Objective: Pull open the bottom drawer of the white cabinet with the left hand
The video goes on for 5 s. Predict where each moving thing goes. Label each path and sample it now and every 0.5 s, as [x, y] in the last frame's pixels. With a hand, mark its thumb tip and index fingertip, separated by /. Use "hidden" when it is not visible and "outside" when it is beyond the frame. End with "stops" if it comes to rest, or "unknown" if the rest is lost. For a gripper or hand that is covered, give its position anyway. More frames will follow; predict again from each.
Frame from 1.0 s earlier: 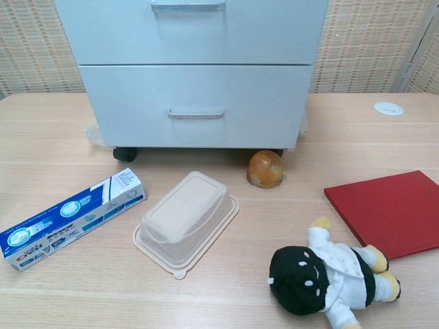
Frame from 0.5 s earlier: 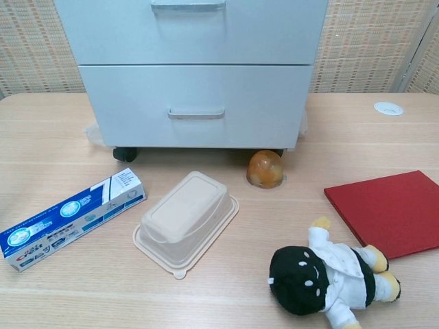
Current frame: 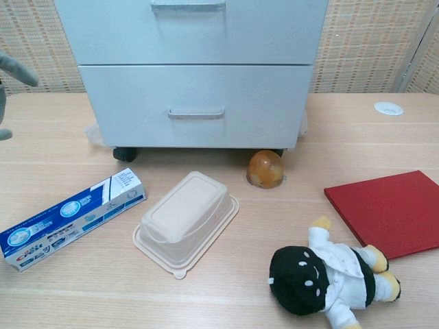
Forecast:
white drawer with handle: [197, 106] [197, 106] [197, 106] [197, 106] [197, 106] [196, 109] [196, 112] [195, 116] [194, 120] [193, 125] [192, 131]
left robot hand: [10, 134]/[36, 84] [92, 106]/[128, 93] [141, 117]/[173, 100] [165, 123]/[193, 108] [171, 125]/[195, 112] [173, 127]/[196, 121] [170, 134]/[195, 127] [168, 139]/[194, 134] [165, 146]/[193, 141] [165, 152]/[194, 149] [163, 162]/[194, 158]

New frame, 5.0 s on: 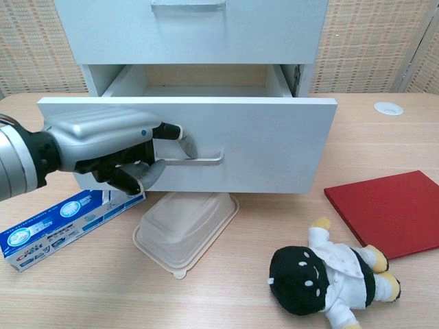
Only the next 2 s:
left robot hand: [163, 162]/[194, 158] [164, 171]/[198, 168] [164, 179]/[201, 175] [137, 143]/[163, 156] [15, 117]/[25, 144]

